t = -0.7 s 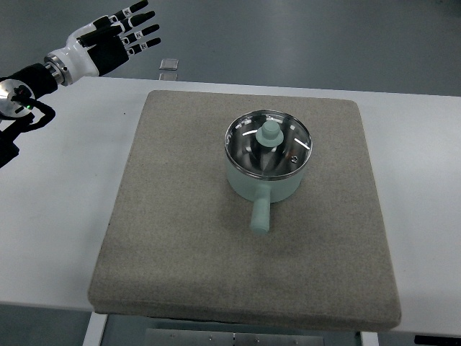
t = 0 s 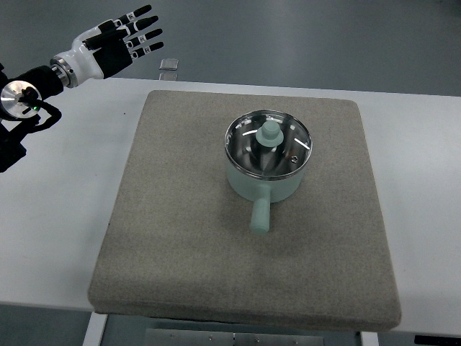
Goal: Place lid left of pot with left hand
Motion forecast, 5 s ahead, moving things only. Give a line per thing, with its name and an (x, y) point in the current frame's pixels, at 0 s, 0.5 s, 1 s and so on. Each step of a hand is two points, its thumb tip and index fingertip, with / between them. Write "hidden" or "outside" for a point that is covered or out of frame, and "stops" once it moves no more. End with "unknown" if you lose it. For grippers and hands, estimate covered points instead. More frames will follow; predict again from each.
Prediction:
black and white robot hand: (157, 19)/(151, 7) (171, 54)/(172, 20) (185, 86)/(199, 42) (202, 113)/(232, 65) (231, 123)/(273, 76) (246, 136)/(295, 97) (252, 141)/(298, 111) (257, 139)/(289, 122) (259, 138)/(283, 127) (259, 137)/(281, 129) (260, 135)/(279, 129)

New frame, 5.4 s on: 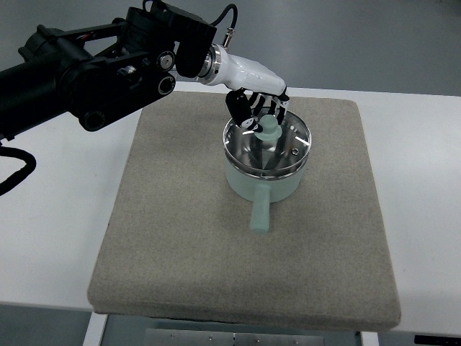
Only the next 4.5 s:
glass lid with mint green knob: (267, 138) (242, 113) (167, 112) (166, 126) (166, 140) (168, 144) stops
black and white robot hand: (261, 130)/(279, 123) (235, 104)/(252, 95) (159, 105)/(174, 94) (158, 120)/(173, 109) (158, 135)/(172, 125) (157, 118)/(162, 93) (156, 93)/(151, 51) (143, 44)/(137, 11) (154, 39)/(150, 23) (157, 34)/(153, 22)

